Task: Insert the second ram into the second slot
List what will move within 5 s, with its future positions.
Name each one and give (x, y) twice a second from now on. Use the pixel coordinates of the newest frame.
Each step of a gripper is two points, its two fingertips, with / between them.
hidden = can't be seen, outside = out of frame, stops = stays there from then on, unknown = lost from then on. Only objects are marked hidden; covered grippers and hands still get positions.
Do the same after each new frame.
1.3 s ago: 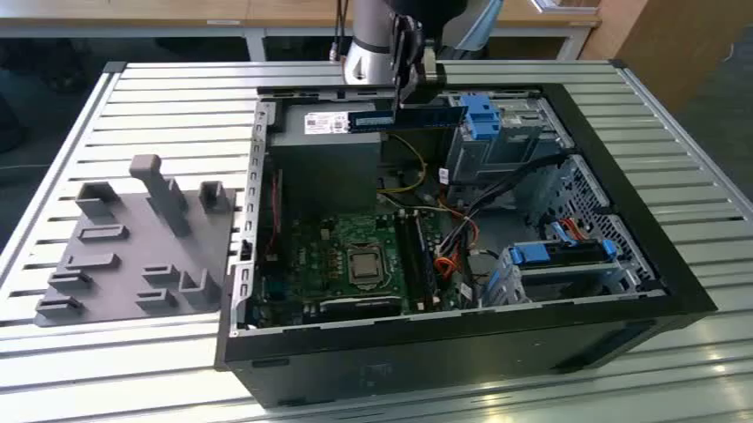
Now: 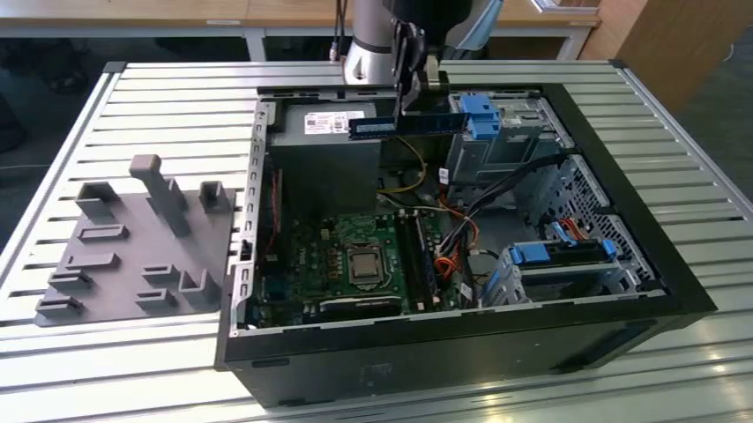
blue RAM stick: (407, 126) (409, 132) (411, 139) (413, 146) (414, 149) (415, 152) (416, 156) (416, 159) (416, 161) stops
gripper: (402, 139)/(403, 141) (404, 146)/(405, 149) (407, 156)/(407, 159) (408, 161)/(408, 164) (408, 162)/(408, 165) (408, 164)/(408, 167) (409, 170)/(409, 172) (410, 173)/(410, 175) (410, 175)/(409, 178) stops

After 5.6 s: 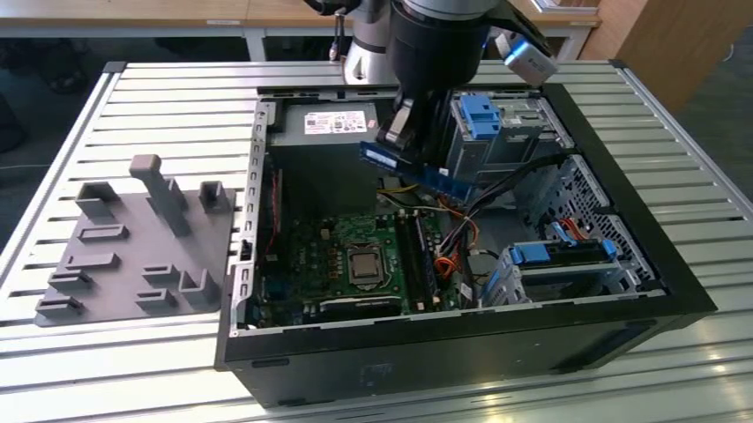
blue RAM stick: (416, 170) (416, 174) (416, 178) (416, 181) (417, 185) (418, 188) (418, 192) (418, 194) (418, 197) (417, 201) (417, 204)
gripper: (411, 184)/(409, 187) (411, 187)/(409, 189) (412, 189)/(409, 192) (412, 192)/(409, 194) (412, 195)/(410, 196) (413, 196)/(410, 198) (413, 198)/(410, 199) (413, 199)/(410, 200) stops

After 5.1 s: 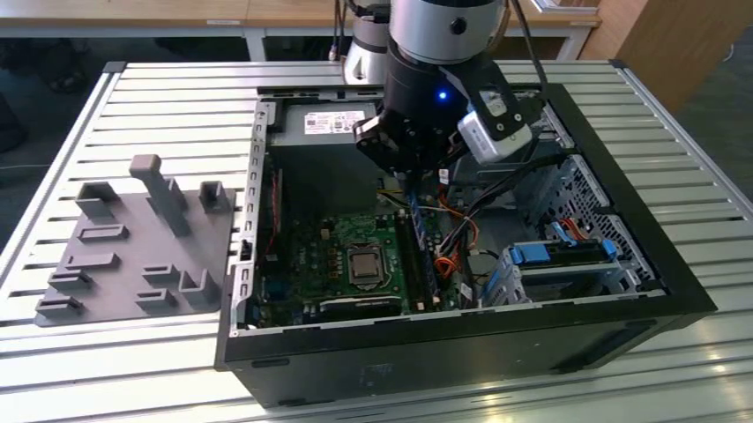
blue RAM stick: (416, 204) (417, 210) (418, 215) (419, 220) (420, 225) (420, 228) (421, 231) (421, 235) (421, 238) stops
gripper: (415, 205)/(411, 205) (415, 209)/(411, 210) (417, 214)/(414, 214) (420, 219)/(417, 219) (420, 221)/(417, 221) (419, 225)/(416, 226) (419, 230)/(416, 230) (418, 234)/(415, 234) (418, 238)/(415, 239) (417, 242)/(414, 243) (417, 245)/(414, 245)

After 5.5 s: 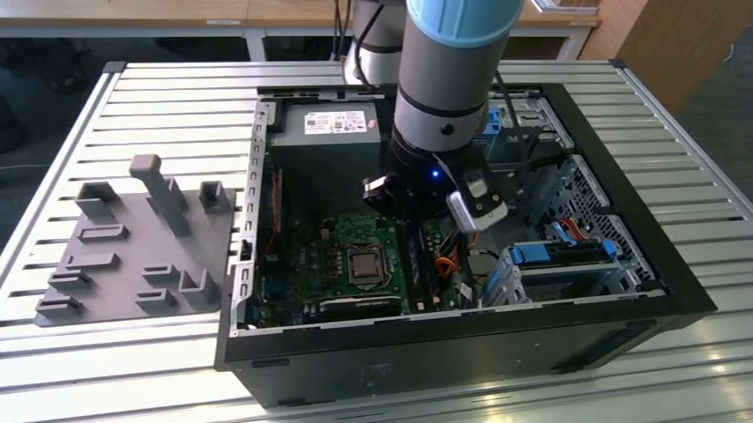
gripper: (418, 248)/(415, 248) (421, 250)/(418, 250) (421, 253)/(418, 253) (420, 256)/(417, 256) (420, 257)/(417, 258) stops

